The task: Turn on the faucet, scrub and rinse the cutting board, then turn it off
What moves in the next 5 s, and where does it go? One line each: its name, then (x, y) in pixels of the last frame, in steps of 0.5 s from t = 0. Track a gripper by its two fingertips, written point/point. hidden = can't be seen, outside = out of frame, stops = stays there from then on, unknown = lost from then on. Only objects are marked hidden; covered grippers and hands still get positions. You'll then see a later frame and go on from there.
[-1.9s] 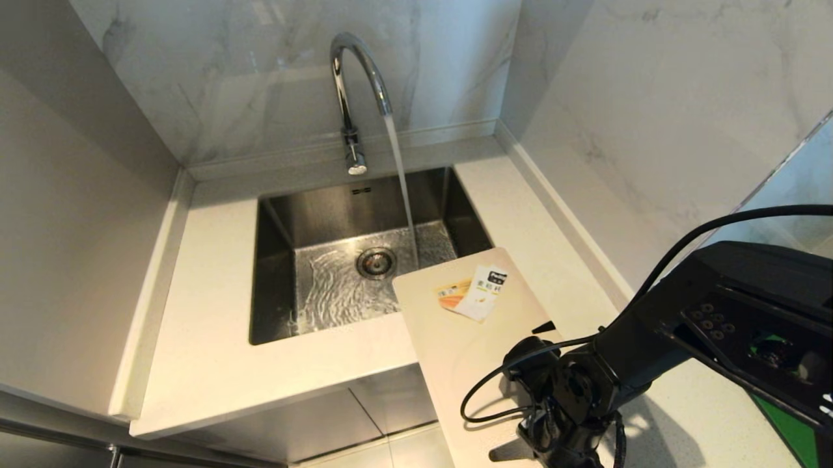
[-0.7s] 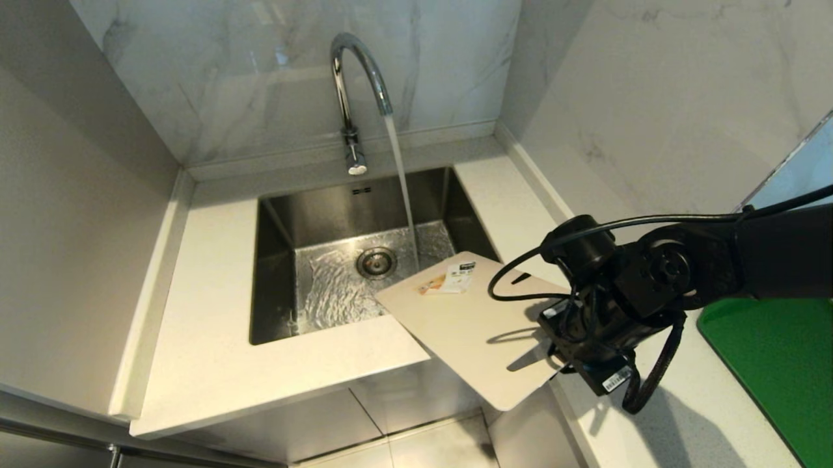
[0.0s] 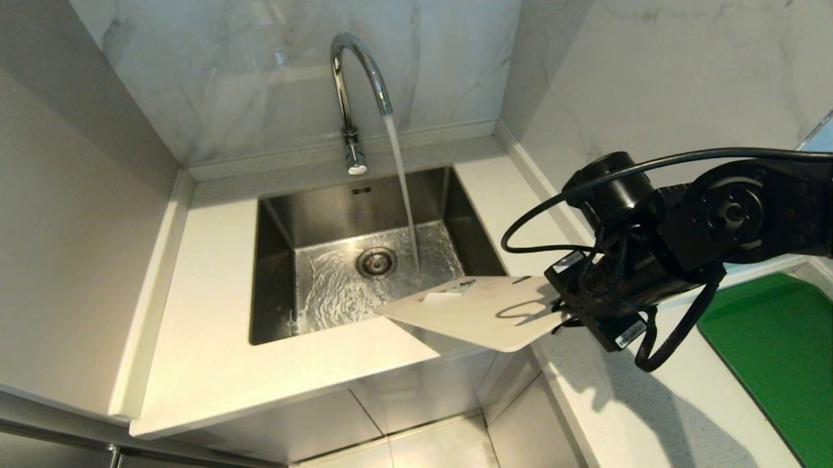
beige cutting board: (483, 308) (486, 288) (492, 265) (490, 247) (486, 234) (472, 234) (470, 239) (468, 244) (462, 245) (448, 239) (439, 236)
robot's right gripper: (560, 313)/(567, 321) (556, 276)/(562, 283) (558, 247)/(565, 252) (555, 220)/(561, 225) (553, 209)/(559, 215) (546, 211)/(551, 217) (543, 216)/(549, 222) (543, 217)/(549, 223) (540, 223)/(545, 228) (512, 208)/(516, 213) (494, 220)/(498, 224)

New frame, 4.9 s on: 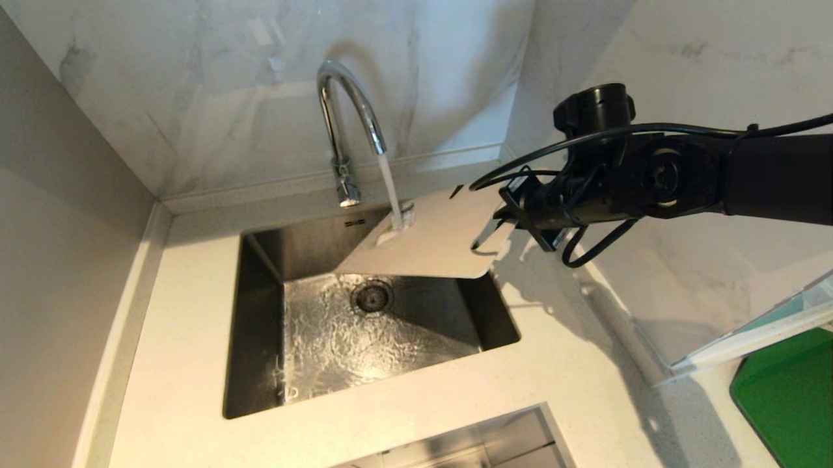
beige cutting board: (437, 234) (442, 243) (462, 251) (484, 247) (491, 246) (501, 270) (510, 292) (498, 284) (482, 271) (478, 263) (482, 258)
yellow and green sponge: hidden hidden hidden hidden (1, 426) (109, 321) (218, 237) (294, 206) (378, 188) (439, 213) (448, 253)
robot's left gripper: outside outside outside outside (17, 421)/(19, 422) (121, 320)/(122, 321) (241, 254)/(242, 254) (308, 225)/(309, 225) (390, 203)/(392, 202) (449, 233)/(450, 232) (463, 273)/(465, 273)
robot's right gripper: (497, 215)/(501, 220) (498, 224)/(502, 228) (528, 225)/(533, 230) (562, 219)/(567, 226) (563, 218)/(569, 225) (566, 232)/(572, 239) (570, 252)/(578, 257) (554, 237)/(561, 242) (545, 229)/(552, 233) (542, 216)/(548, 221) (542, 210)/(548, 215)

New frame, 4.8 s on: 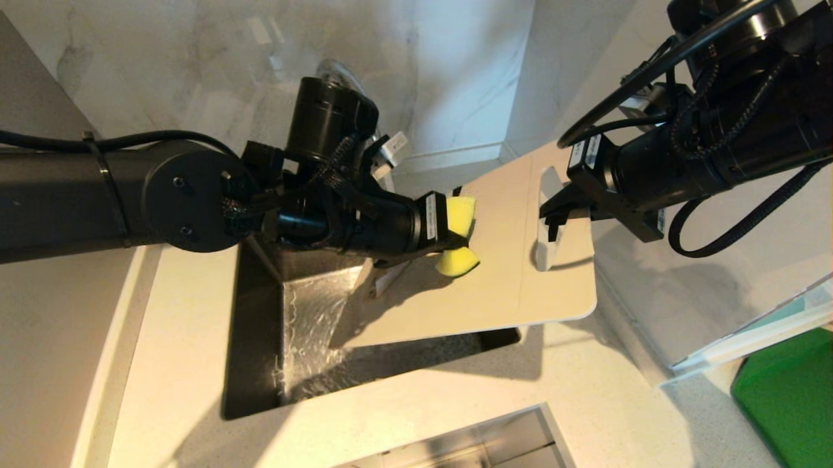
beige cutting board: (476, 257) (491, 260) (497, 259) (506, 262) (546, 279) (552, 274) (553, 272) (557, 261) (556, 242) (551, 229) (553, 224)
yellow and green sponge: (457, 237) (435, 277) (404, 305) (372, 294) (364, 246) (436, 208) (499, 235) (483, 262) (437, 274) (417, 264) (445, 259)
robot's left gripper: (463, 255)/(464, 254) (454, 306)/(455, 306) (407, 318)/(408, 318) (364, 329)/(366, 329) (362, 265)/(363, 264) (436, 215)/(438, 214) (518, 262)/(519, 262) (507, 292)/(509, 292) (443, 284)/(444, 284) (407, 293)/(408, 293) (459, 254)/(460, 253)
robot's right gripper: (541, 213)/(547, 217) (540, 207)/(545, 211) (539, 202)/(544, 206) (548, 198)/(553, 202) (592, 210)/(597, 215) (597, 208)/(602, 212) (591, 202)/(595, 206) (587, 183)/(593, 190) (587, 169)/(593, 176) (589, 162)/(594, 169) (583, 150)/(588, 157)

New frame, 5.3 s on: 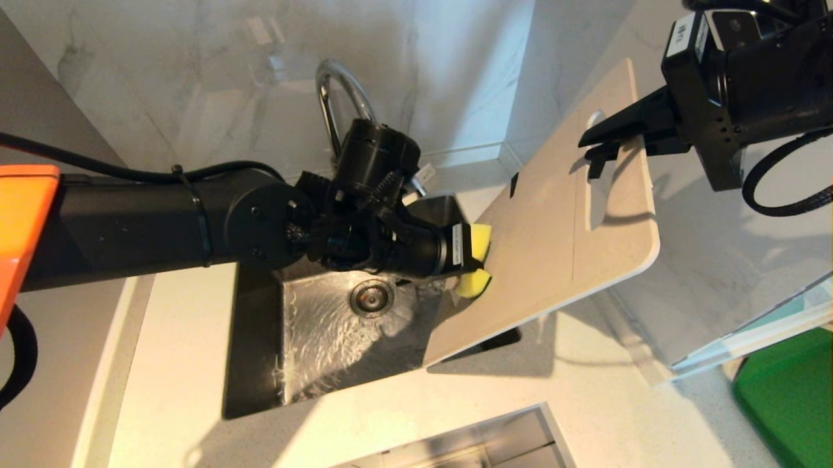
beige cutting board: (556, 221) (555, 219) (543, 222) (546, 236) (548, 239) (544, 238) (535, 232) (532, 224) (541, 228) stops
yellow and green sponge: (472, 260) (448, 298) (390, 298) (333, 276) (267, 274) (182, 263) (78, 301) (0, 346) hidden hidden hidden
robot's left gripper: (477, 278)/(479, 277) (454, 312)/(456, 312) (392, 316)/(393, 316) (342, 289)/(343, 289) (279, 289)/(280, 289) (205, 274)/(207, 274) (88, 315)/(91, 314) outside outside outside outside
robot's right gripper: (583, 143)/(588, 150) (582, 137)/(586, 145) (577, 140)/(582, 148) (579, 160)/(584, 167) (580, 160)/(585, 167) (577, 160)/(582, 167) (571, 160)/(576, 167) (570, 153)/(575, 160) (579, 149)/(584, 156) stops

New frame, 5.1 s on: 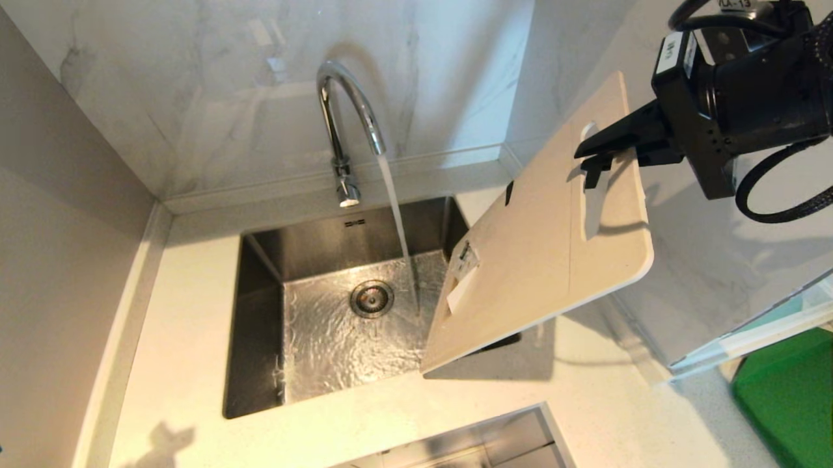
beige cutting board: (547, 233) (558, 233) (569, 233) (567, 222) (559, 212) (523, 199) (488, 208) (468, 202) (454, 198) (467, 200) (491, 203)
robot's right gripper: (579, 154)/(584, 161) (587, 146)/(592, 153) (596, 141)/(601, 148) (594, 131)/(599, 139) (595, 131)/(600, 139) (561, 124)/(566, 130) (529, 130)/(532, 136) (510, 145)/(513, 150) (500, 140)/(502, 145) (497, 141)/(499, 146) (522, 128)/(525, 135)

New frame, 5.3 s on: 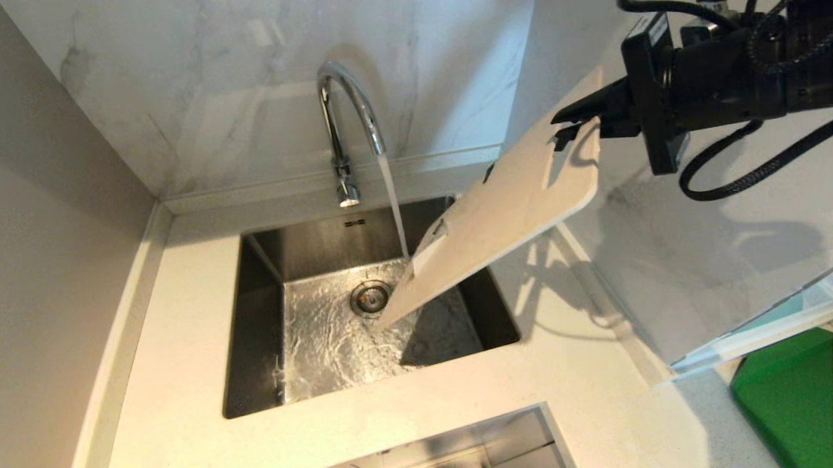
beige cutting board: (506, 205) (527, 229) (548, 252) (531, 291) (535, 311) (578, 367) (551, 385) (525, 394) (501, 401) (485, 402) (477, 397)
robot's right gripper: (556, 123)/(559, 131) (586, 147)/(591, 156) (584, 169)/(588, 177) (574, 223)/(579, 229) (588, 253)/(593, 257) (657, 325)/(664, 328) (653, 364)/(662, 366) (631, 383)/(641, 385) (613, 395)/(624, 397) (596, 397)/(606, 399) (589, 395)/(598, 396)

